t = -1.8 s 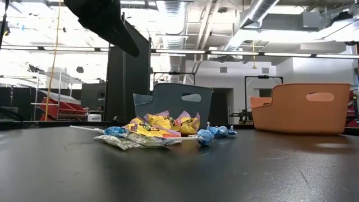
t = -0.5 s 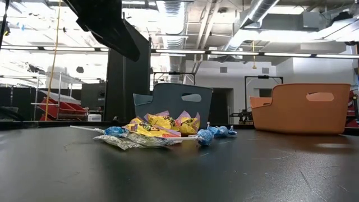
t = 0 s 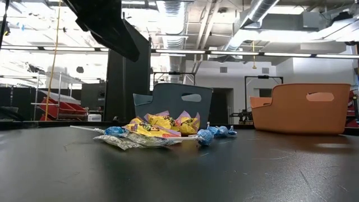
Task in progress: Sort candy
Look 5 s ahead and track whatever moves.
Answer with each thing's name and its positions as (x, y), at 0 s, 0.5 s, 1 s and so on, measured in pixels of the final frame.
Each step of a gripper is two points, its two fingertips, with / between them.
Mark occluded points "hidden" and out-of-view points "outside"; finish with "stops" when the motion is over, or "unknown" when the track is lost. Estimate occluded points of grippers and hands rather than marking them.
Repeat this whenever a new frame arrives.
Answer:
blue lollipop: (197, 137) (197, 137) (197, 137) (197, 137) (196, 139) (194, 117) (191, 84) hidden hidden hidden hidden
robot's left gripper: (138, 60)/(138, 56) (137, 58)/(136, 54) (128, 29)/(126, 23) (124, 30)/(121, 25) stops
robot's right gripper: outside (255, 44)/(246, 47) (227, 95)/(219, 94) (213, 133)/(195, 126) (205, 152)/(193, 144) (208, 142)/(205, 140) (202, 31)/(198, 33) outside (263, 26)/(264, 27) (284, 58)/(287, 58) (274, 69)/(286, 67)

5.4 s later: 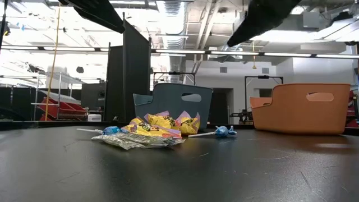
blue lollipop: (219, 132) (219, 132) (219, 132) (227, 135) (243, 136) (241, 139) (240, 140) (240, 140) (238, 98) hidden hidden
robot's right gripper: (227, 47)/(228, 47) (224, 120)/(221, 115) (220, 143)/(218, 138) (220, 131)/(220, 131) (227, 103)/(226, 103) (256, 139)/(240, 132) (250, 144)/(239, 139) (249, 155)/(243, 151) (246, 100)/(242, 100) outside outside

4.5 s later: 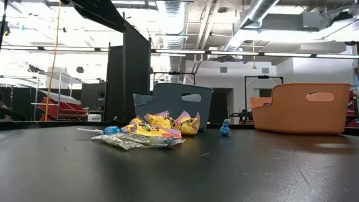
yellow candy packet: (151, 131) (151, 131) (151, 131) (151, 131) (151, 131) (151, 131) (151, 131) (157, 110) (163, 90) (246, 59) (354, 28)
robot's left gripper: (125, 30)/(123, 24) (125, 30)/(123, 24) (125, 30)/(123, 23) (125, 30)/(123, 23) (125, 30)/(123, 24) (126, 30)/(124, 23) (127, 34)/(126, 29) stops
robot's right gripper: outside outside (273, 44)/(276, 44) (285, 79)/(295, 72) (236, 64)/(244, 63) (217, 76)/(219, 75) (172, 110)/(176, 107) (151, 138)/(158, 129) (165, 125)/(166, 124) (238, 11)/(238, 11) outside

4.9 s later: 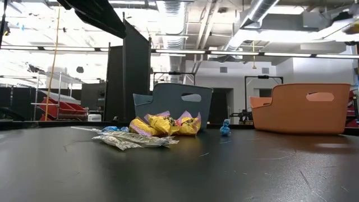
blue lollipop: (107, 131) (107, 131) (107, 131) (107, 131) (107, 131) (107, 131) (107, 131) (107, 131) (107, 131) (116, 118) (139, 85)
robot's left gripper: (125, 36)/(125, 31) (126, 36)/(125, 30) (126, 36)/(125, 30) (127, 52)/(117, 47) (91, 114)/(80, 122) (88, 117)/(76, 125) (90, 121)/(78, 128) (80, 130)/(67, 138) (82, 132)/(69, 140) (84, 135)/(84, 135) (116, 92)/(116, 92)
robot's right gripper: outside outside outside (305, 21)/(292, 28) (231, 17)/(228, 23) (238, 14)/(232, 20) (239, 14)/(233, 20) (239, 14)/(233, 20) (237, 15)/(232, 21) (237, 16)/(231, 21) outside

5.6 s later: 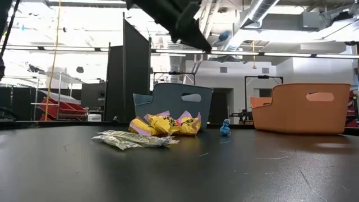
blue lollipop: (222, 38) (248, 48) (272, 65) hidden hidden hidden hidden hidden hidden hidden hidden
blue lollipop: (225, 129) (225, 129) (225, 129) (225, 129) (225, 129) (225, 129) (225, 129) (225, 129) (225, 129) (225, 129) (233, 99)
robot's left gripper: (210, 49)/(210, 49) (236, 55)/(236, 55) (266, 72)/(266, 72) (268, 70)/(272, 67) (243, 59)/(250, 54) (221, 3)/outside (165, 2)/(165, 1) (142, 17)/(142, 17) (139, 12)/(139, 12) stops
robot's right gripper: outside outside outside outside outside outside outside (237, 83)/(225, 82) (231, 119)/(223, 116) (228, 130)/(223, 126) (227, 125)/(227, 124)

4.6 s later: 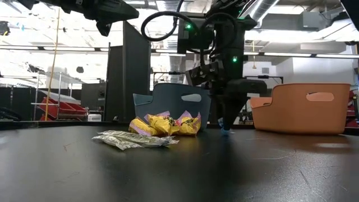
blue lollipop: (224, 128) (235, 92) (255, 55) (280, 63) hidden hidden hidden hidden hidden hidden hidden
yellow candy packet: (187, 124) (187, 124) (187, 124) (187, 124) (187, 124) (187, 124) (188, 125) (195, 125) (235, 60) hidden hidden
yellow candy packet: (162, 124) (162, 124) (162, 124) (162, 124) (162, 124) (162, 124) (162, 124) (165, 126) (168, 127) stops
robot's left gripper: (138, 13)/(138, 13) (138, 14)/(138, 14) (137, 18)/(137, 18) (136, 24)/(136, 23) (131, 35)/(131, 35) (132, 52)/(132, 51) (132, 52)/(132, 50) (132, 52)/(132, 51) (130, 55)/(130, 53) (130, 70)/(131, 68) (130, 74)/(132, 71)
robot's right gripper: (228, 129)/(223, 127) (231, 117)/(230, 117) (256, 52)/(256, 52) (279, 64)/(279, 64) (260, 67)/(263, 62) (208, 73)/(206, 72) (191, 124)/(191, 115) (195, 128)/(195, 126) (232, 55)/(231, 55) outside outside

